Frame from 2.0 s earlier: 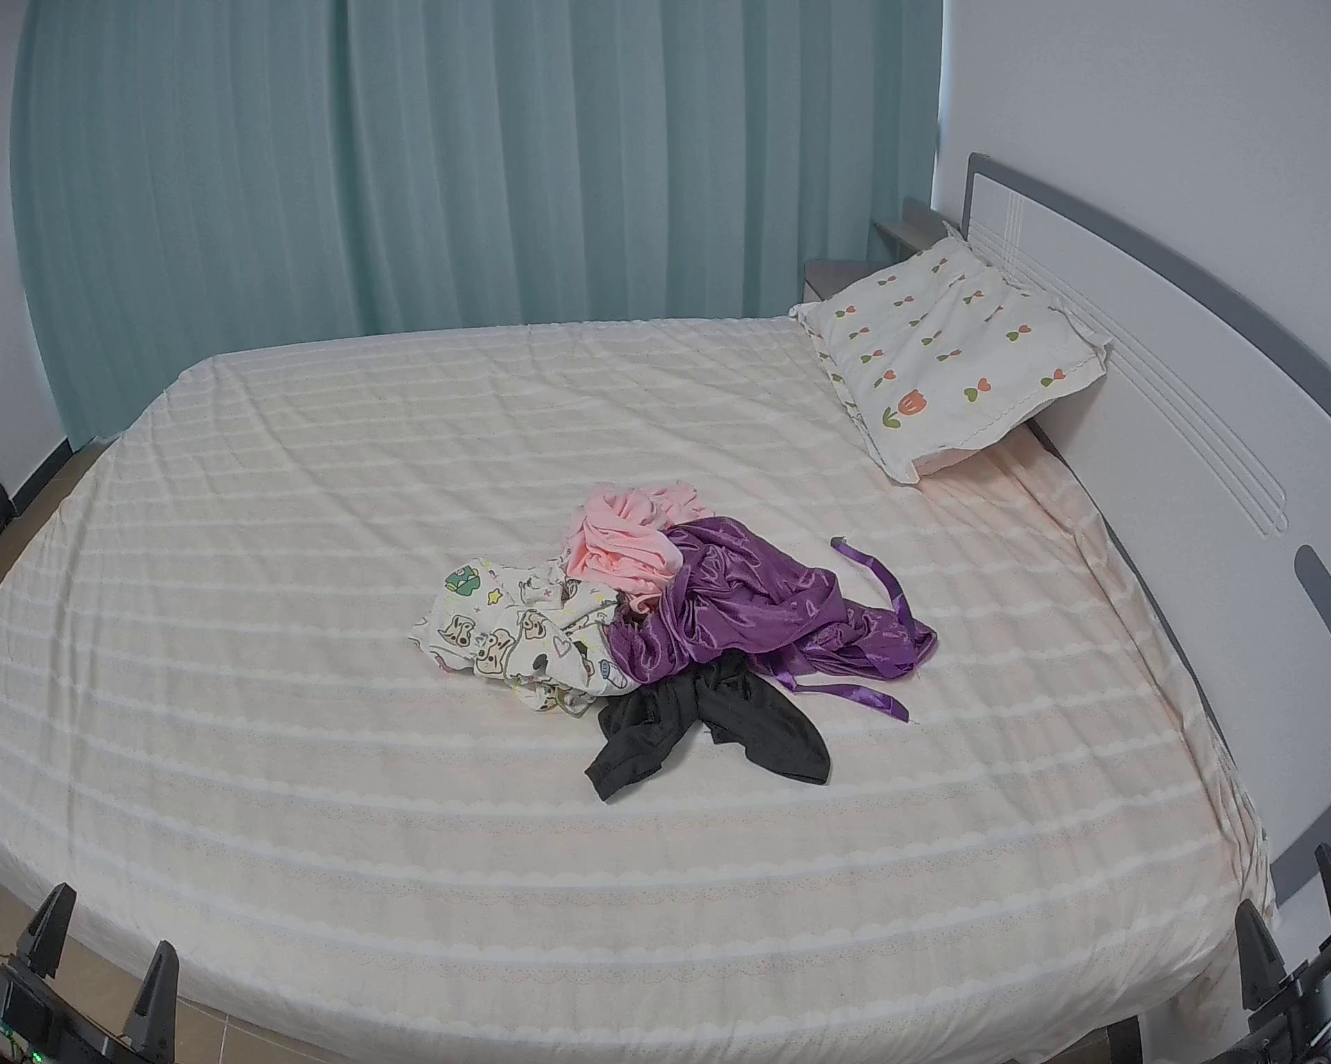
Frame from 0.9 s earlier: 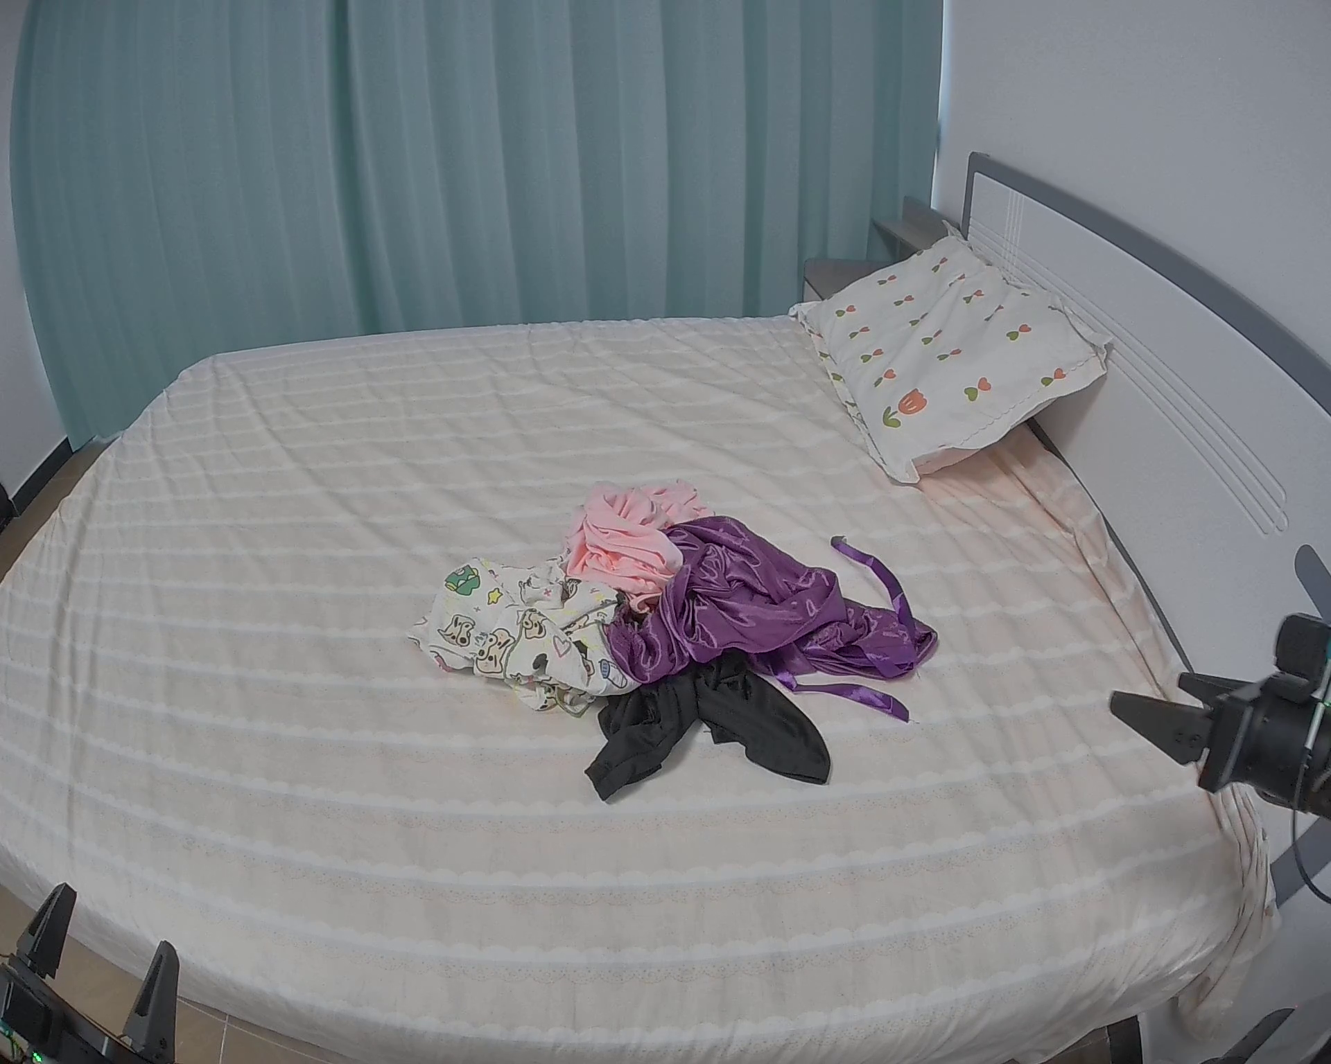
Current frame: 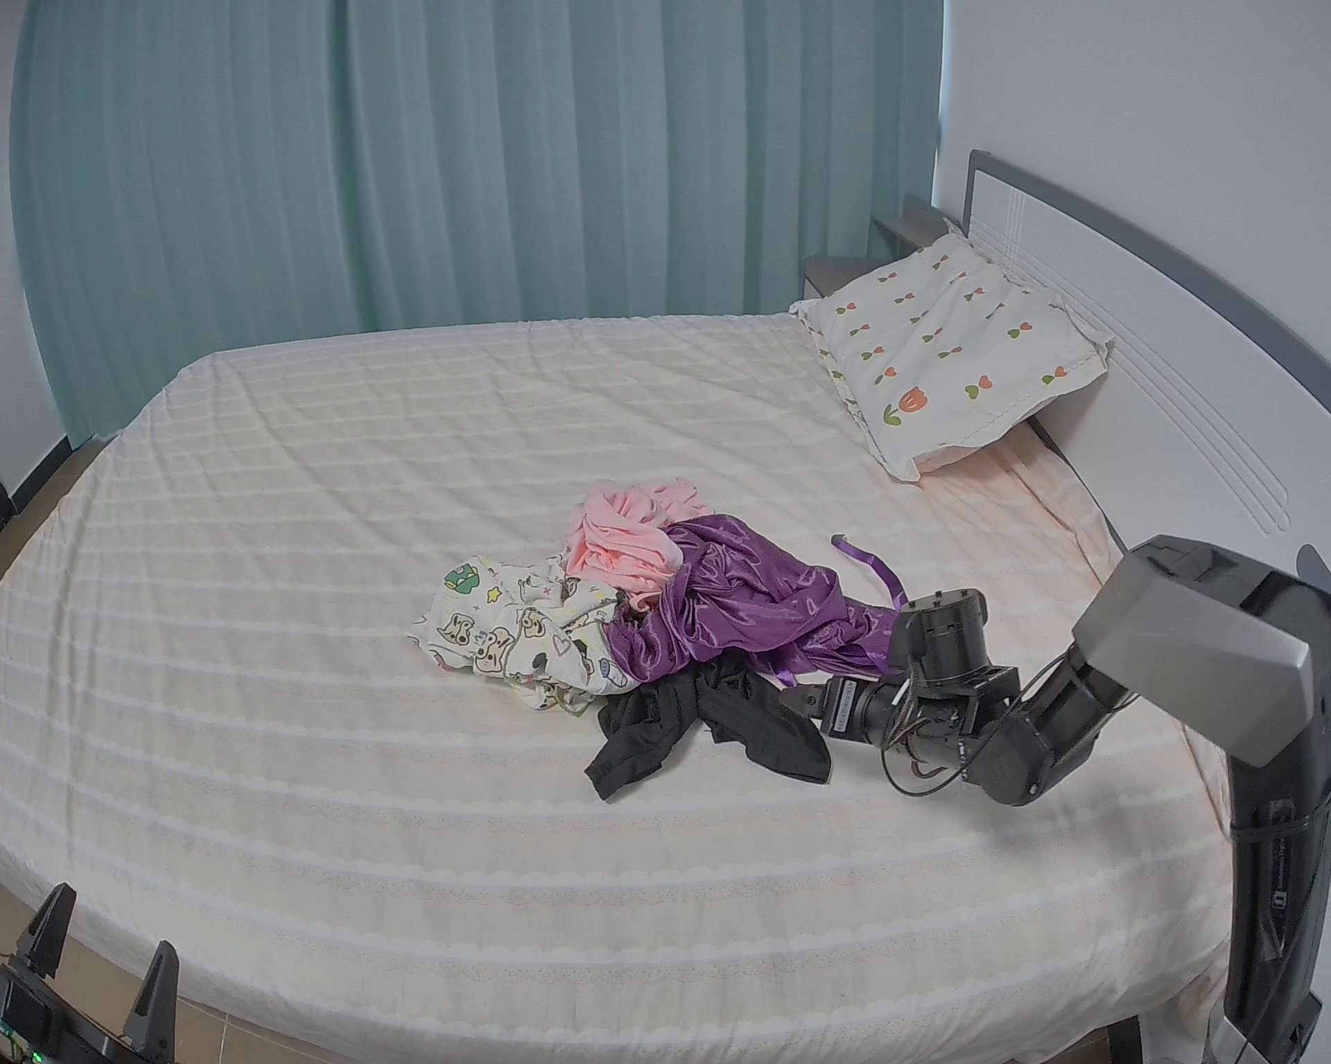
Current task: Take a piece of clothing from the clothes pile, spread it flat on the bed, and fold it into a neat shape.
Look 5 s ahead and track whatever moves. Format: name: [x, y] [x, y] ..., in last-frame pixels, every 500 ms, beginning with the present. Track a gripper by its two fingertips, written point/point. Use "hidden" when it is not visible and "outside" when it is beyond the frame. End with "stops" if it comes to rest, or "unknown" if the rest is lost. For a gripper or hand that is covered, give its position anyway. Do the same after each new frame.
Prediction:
robot's left gripper: [70, 888]/[165, 943] [69, 888]/[165, 943] [69, 888]/[165, 943] [69, 888]/[165, 943] [67, 883]/[164, 943] [94, 817]/[184, 885] [255, 802]/[344, 826] [420, 778]/[510, 759] [543, 744]/[630, 720] [586, 752]/[672, 731] [612, 738]/[617, 736]
robot's right gripper: [788, 692]/[868, 709] [746, 726]/[826, 738] [782, 750]/[788, 751] [801, 754]/[806, 758] [801, 742]/[805, 745] [799, 745]/[803, 749] [800, 747]/[804, 751] [801, 748]/[806, 752] [803, 747]/[807, 751] [802, 747]/[807, 751] [800, 727]/[804, 731]

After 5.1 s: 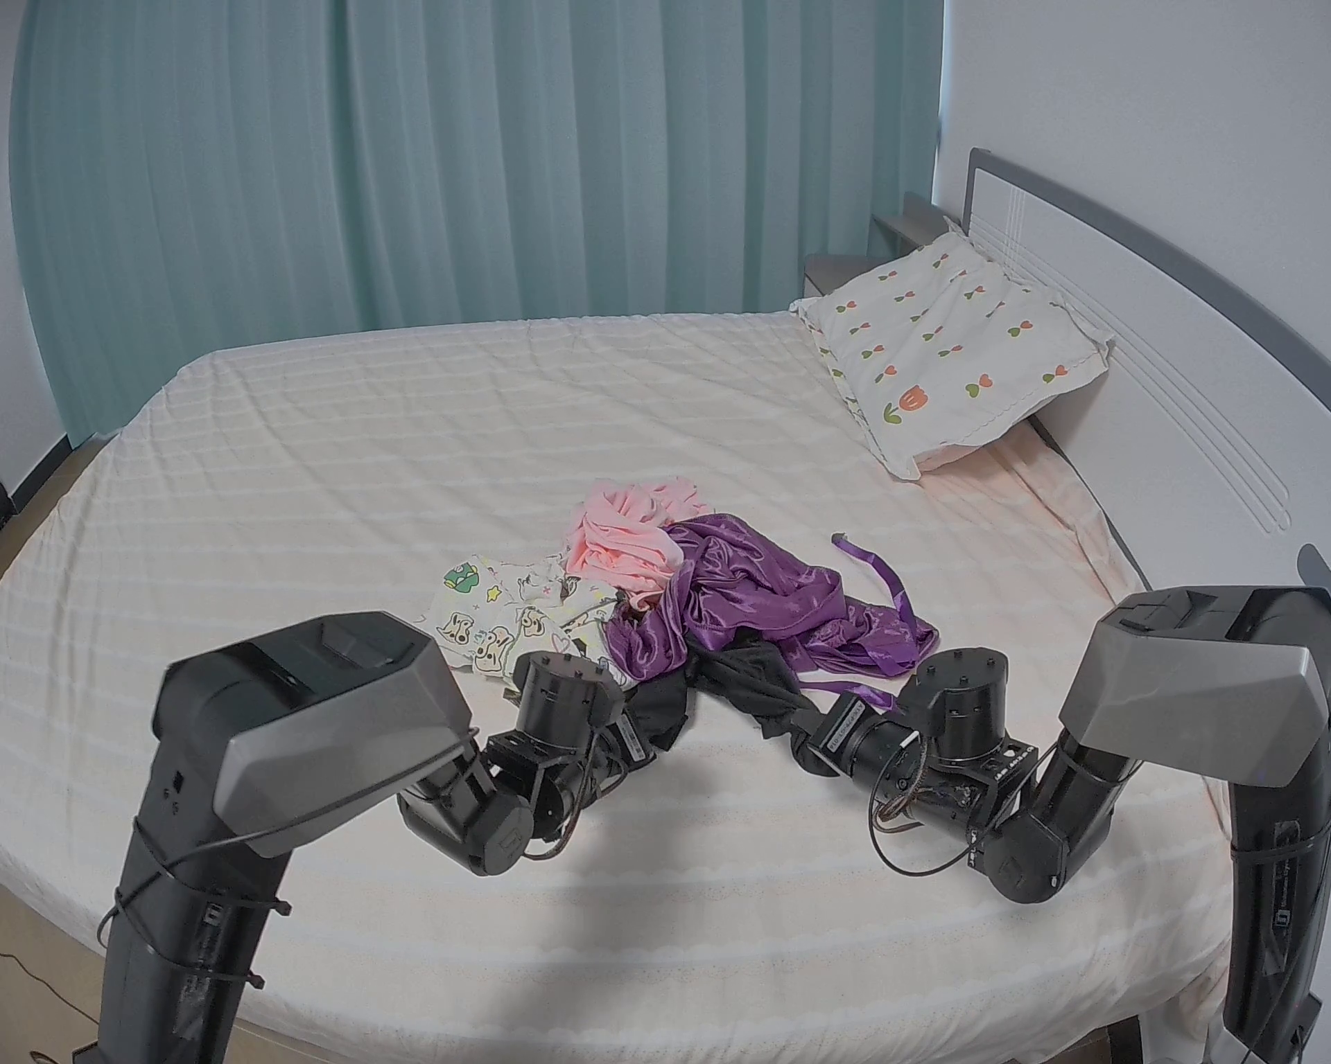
black T-shirt: [707, 698] [711, 644] [679, 662] [665, 688] [665, 702] [659, 692] [651, 694] [655, 704] [656, 712] stops
robot's left gripper: [607, 724]/[613, 721] [554, 536]/[560, 532] [401, 460]/[406, 455] [422, 599]/[426, 594] [430, 651]/[434, 646] [401, 639]/[404, 633] [370, 603]/[373, 597] [351, 578]/[353, 572] [344, 572]/[347, 566] stops
robot's right gripper: [800, 714]/[804, 718] [847, 526]/[850, 531] [904, 409]/[906, 415] [872, 523]/[875, 527] [861, 567]/[865, 571] [858, 564]/[861, 568] [849, 554]/[852, 558] [850, 549]/[853, 553] [846, 550]/[849, 554] [853, 538]/[856, 542] [860, 541]/[863, 545]

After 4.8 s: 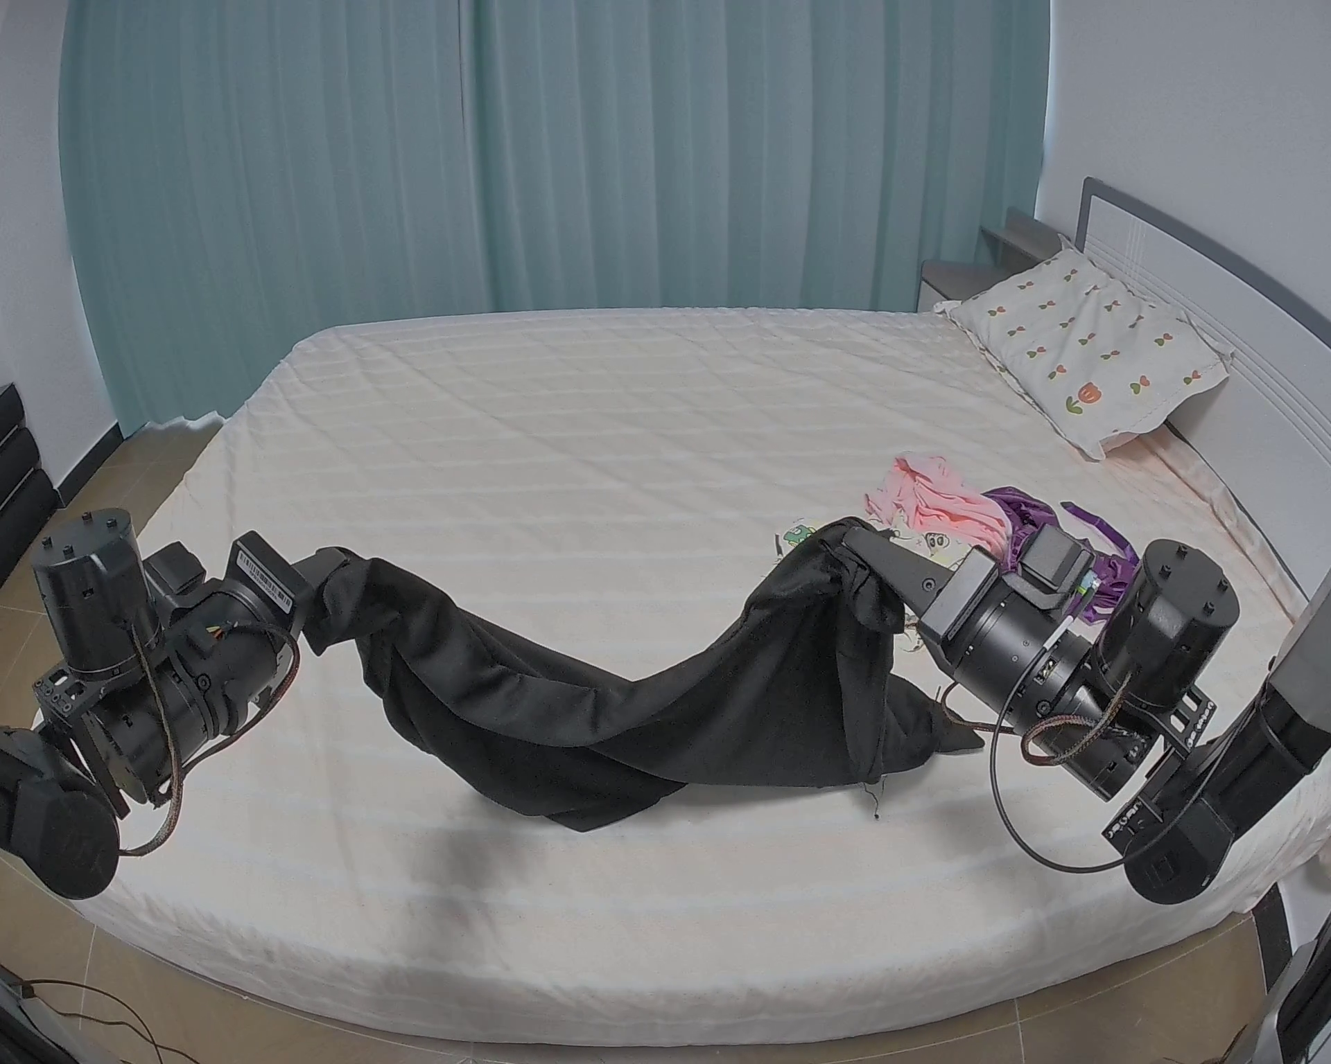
black T-shirt: [653, 717] [653, 727] [656, 715] [650, 691] [680, 625] [695, 613] [697, 653] [693, 707] [686, 754] [693, 801] [694, 794]
robot's left gripper: [336, 565]/[339, 559] [344, 578]/[347, 572] [370, 600]/[374, 594] [286, 505]/[288, 497] [242, 412]/[245, 402] [336, 453]/[340, 445] [386, 489]/[390, 483] [404, 535]/[407, 530] [417, 583]/[422, 576] [379, 638]/[432, 570] [367, 688]/[422, 620]
robot's right gripper: [856, 535]/[859, 539] [863, 584]/[867, 586] [901, 594]/[903, 596] [1050, 457]/[1048, 461] [1092, 128]/[1091, 138] [956, 237]/[958, 245] [905, 296]/[908, 302] [869, 308]/[873, 313] [820, 385]/[830, 394] [796, 463]/[860, 513] [825, 588]/[893, 632]

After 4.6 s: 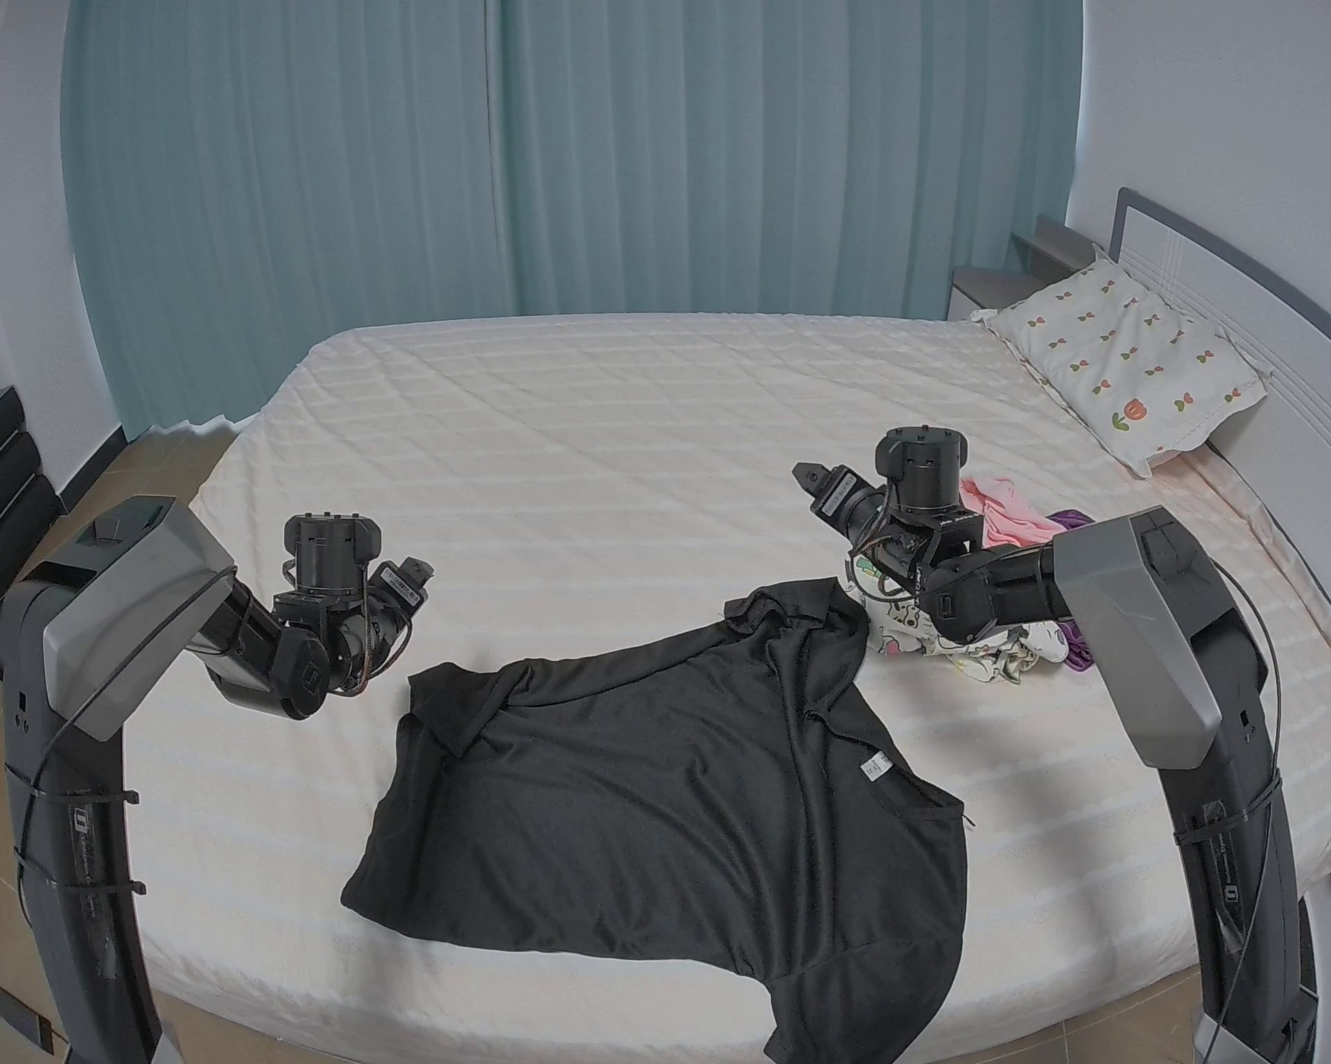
black T-shirt: [695, 810] [694, 790] [693, 769] [692, 754] [689, 749] [687, 744] [686, 742] [689, 751] [690, 761] [688, 770] [687, 778]
robot's left gripper: [375, 643]/[428, 575] [367, 713]/[421, 644] [363, 795]/[412, 725] [361, 831]/[414, 769] [365, 824]/[430, 775] [388, 822]/[393, 819] [377, 827]/[381, 824] [373, 857]/[377, 855] [362, 899]/[367, 897] [333, 910]/[397, 888] [328, 873]/[402, 837]
robot's right gripper: [804, 474]/[868, 524] [836, 616]/[904, 661] [893, 710]/[952, 765] [900, 745]/[959, 798] [889, 770]/[954, 817] [889, 826]/[964, 850] [880, 827]/[946, 848] [953, 827]/[957, 828] [986, 834]/[991, 834] [972, 855]/[1005, 856] [928, 805]/[995, 831]

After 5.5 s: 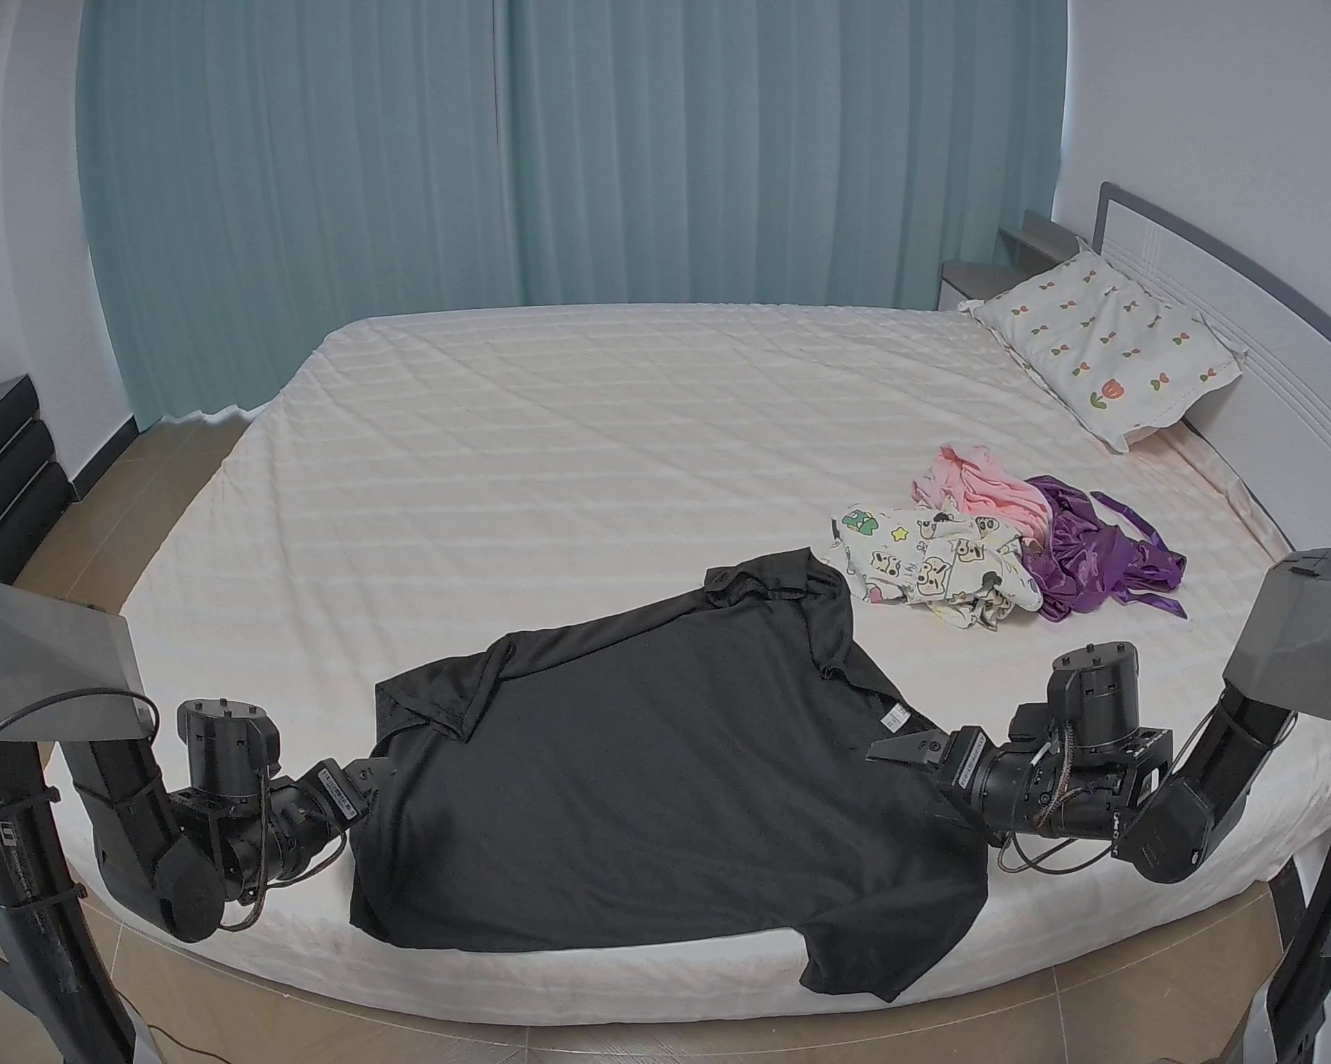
black T-shirt: [686, 790] [684, 848] [688, 860] [706, 881] [724, 902] [734, 914] [734, 914] [733, 911] [725, 904] stops
robot's left gripper: [324, 817]/[389, 767] [328, 810]/[389, 754] [330, 805]/[390, 748] [338, 809]/[399, 753] [376, 824]/[440, 767] [427, 854]/[502, 806] [451, 844]/[504, 817] [427, 759]/[431, 756] [406, 713]/[412, 708] [366, 710]/[408, 643] [417, 725]/[469, 659]
robot's right gripper: [875, 748]/[930, 804] [871, 753]/[926, 809] [867, 759]/[923, 814] [867, 759]/[923, 813] [865, 761]/[922, 815] [864, 764]/[921, 818] [866, 766]/[922, 820] [868, 770]/[925, 824] [869, 780]/[927, 832] stops

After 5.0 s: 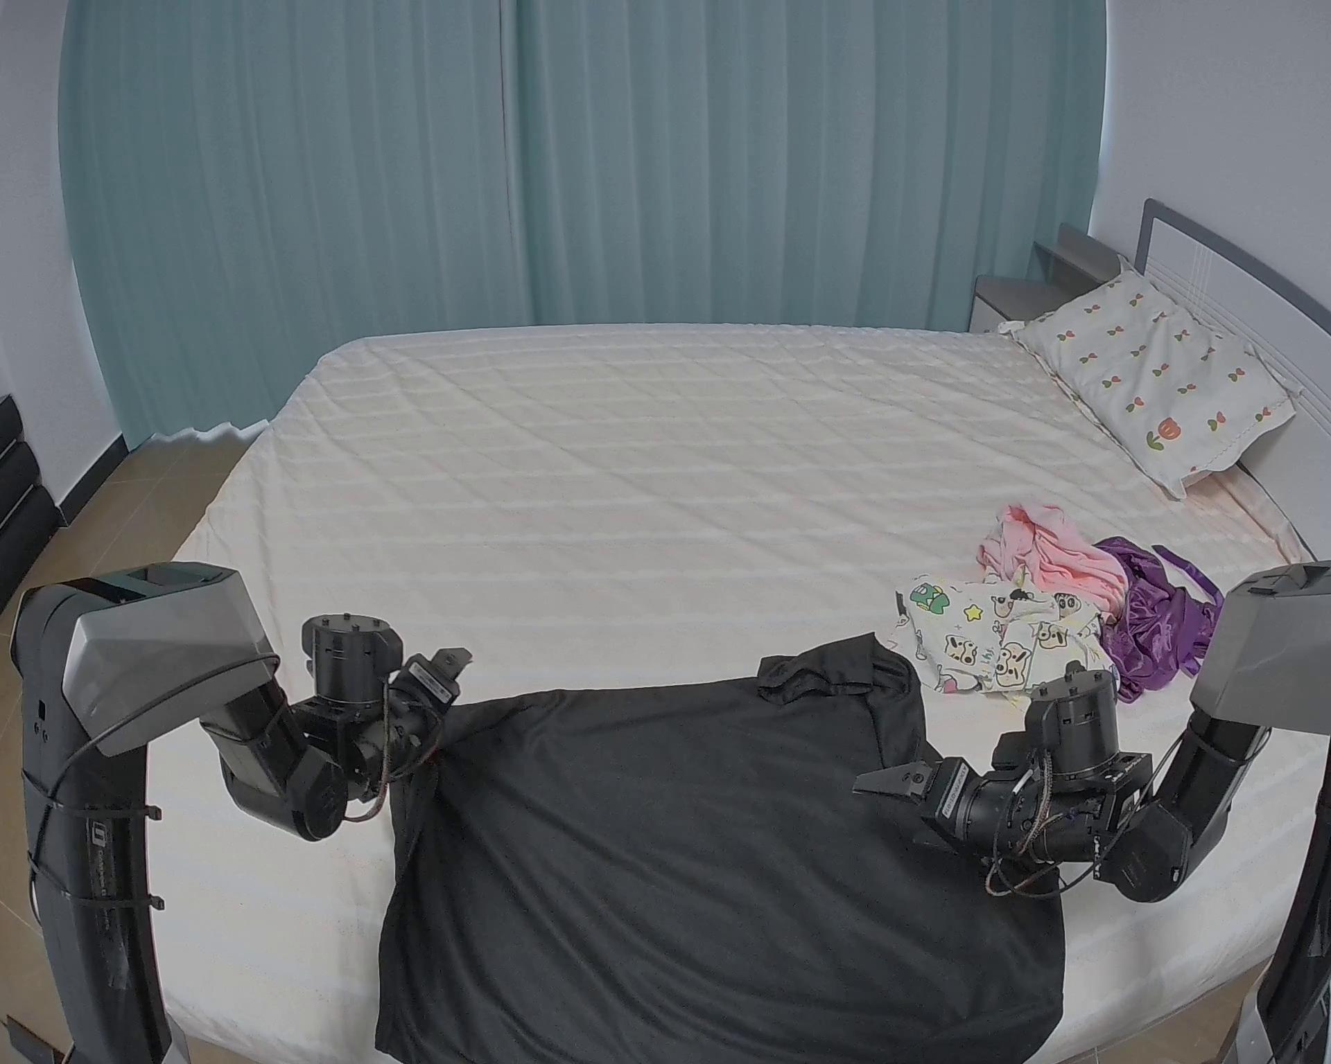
robot's left gripper: [417, 725]/[469, 659] [467, 767]/[534, 714] [426, 732]/[490, 680] [363, 650]/[411, 590] [375, 678]/[426, 621] [376, 700]/[430, 649] [377, 711]/[431, 659] [394, 706]/[428, 675] [378, 664]/[381, 661] [359, 692]/[405, 636] [368, 698]/[399, 626]
robot's right gripper: [860, 782]/[918, 833] [857, 786]/[915, 837] [856, 787]/[914, 837] [857, 783]/[914, 834] [857, 786]/[915, 837] [857, 789]/[914, 839] [856, 789]/[914, 839] [855, 791]/[913, 841] [857, 779]/[914, 831] [870, 718]/[917, 781] [829, 650]/[880, 717]

